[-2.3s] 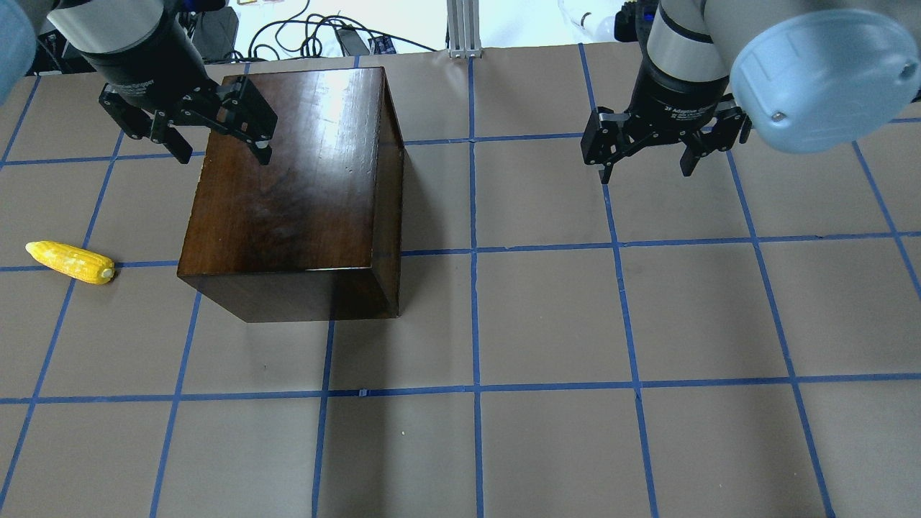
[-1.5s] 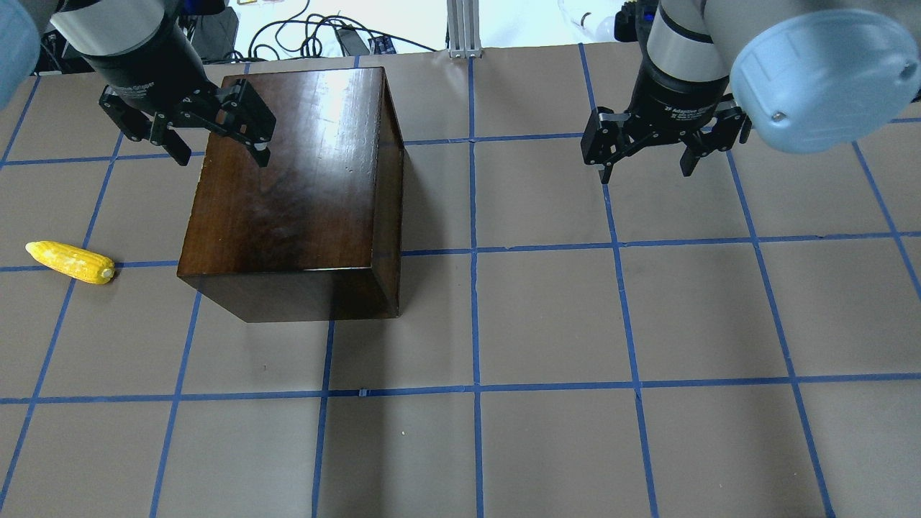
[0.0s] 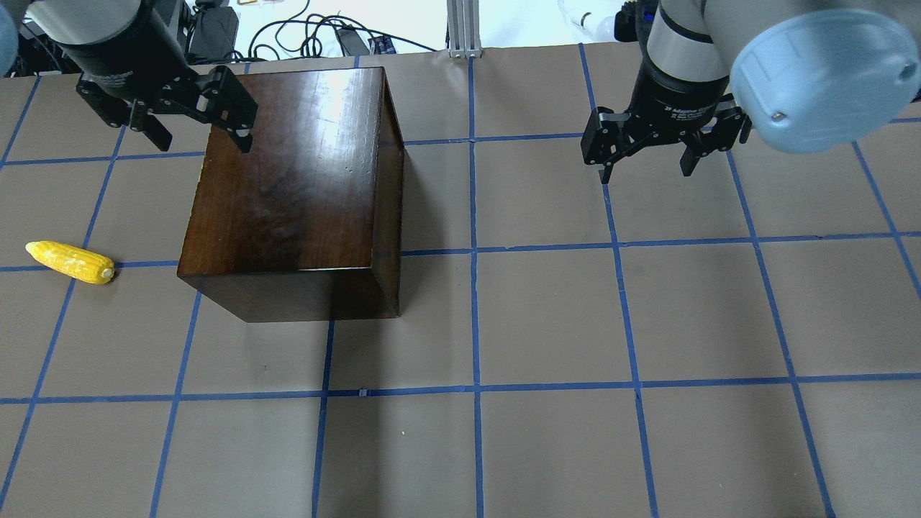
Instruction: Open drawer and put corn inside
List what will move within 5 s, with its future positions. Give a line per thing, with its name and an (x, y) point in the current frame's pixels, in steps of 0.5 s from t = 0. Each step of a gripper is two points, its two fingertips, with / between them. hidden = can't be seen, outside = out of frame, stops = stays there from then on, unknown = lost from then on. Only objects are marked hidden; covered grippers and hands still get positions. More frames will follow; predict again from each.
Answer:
robot's left gripper: (173, 145)/(247, 146) (101, 153)/(169, 157) (89, 174)/(149, 180) (124, 189)/(176, 194) (113, 185)/(160, 191) (128, 182)/(173, 187) (141, 186)/(185, 189) (152, 188)/(195, 187) (153, 192)/(196, 189) (157, 194)/(199, 190) (165, 195)/(206, 189)

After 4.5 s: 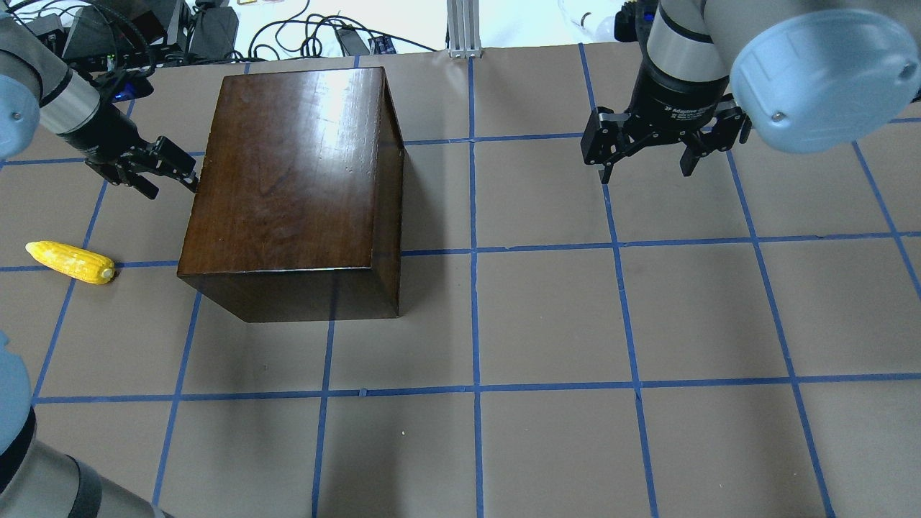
wooden drawer: hidden hidden hidden hidden (282, 190) (266, 191) (237, 193) stops
robot's left gripper: (158, 194)/(200, 190) (165, 195)/(206, 189) (166, 198)/(207, 192) (167, 199)/(207, 194) (156, 200)/(196, 194) (139, 201)/(179, 194) (111, 206)/(150, 199) (89, 211)/(129, 204) (73, 207)/(113, 199) (26, 217)/(63, 228) (19, 227)/(34, 257)

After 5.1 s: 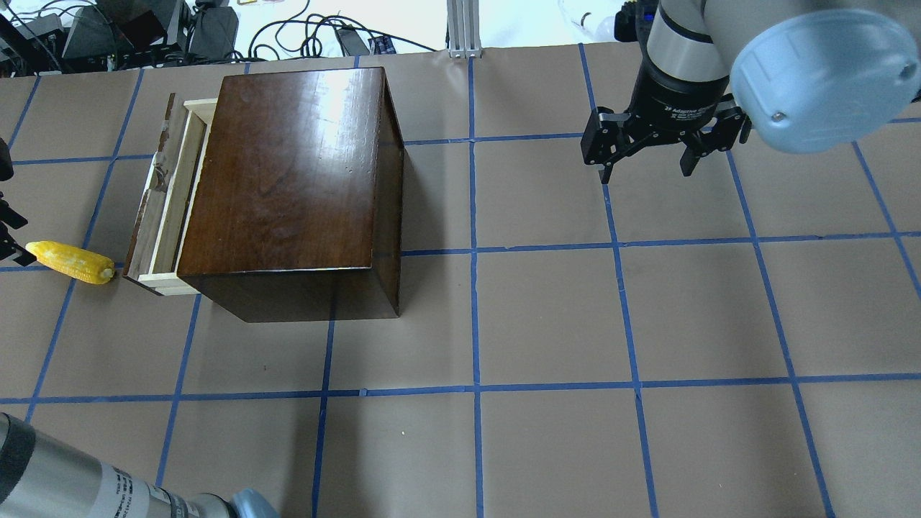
yellow corn cob: (71, 262) (71, 262) (71, 262) (71, 262) (71, 262) (70, 262) (66, 256) (52, 240) (48, 200) (56, 157) (73, 150)
robot's left gripper: (21, 227)/(30, 260) (33, 228)/(22, 271) (55, 233)/(40, 276) (69, 237)/(51, 281) (77, 250)/(63, 284) (78, 256)/(70, 275) (73, 253)/(67, 268) (54, 236)/(51, 249) (39, 189)/(39, 202) (50, 155)/(56, 168) (77, 149)/(90, 158)

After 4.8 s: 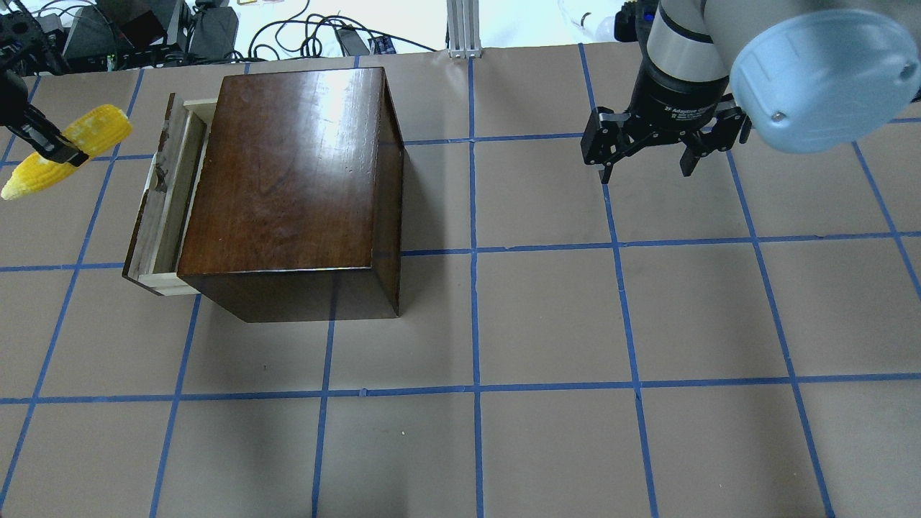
yellow corn cob: (68, 151) (82, 147) (107, 153) (133, 159) (150, 162) hidden hidden hidden (198, 198) (192, 190) (193, 188)
robot's left gripper: (70, 150)/(80, 160) (82, 147)/(96, 152) (110, 144)/(126, 145) (138, 161)/(154, 159) (147, 165)/(165, 164) (131, 163)/(179, 159) (123, 157)/(176, 152) (108, 136)/(166, 132) (131, 106)/(198, 104) (207, 114)/(279, 116) (213, 132)/(286, 135)

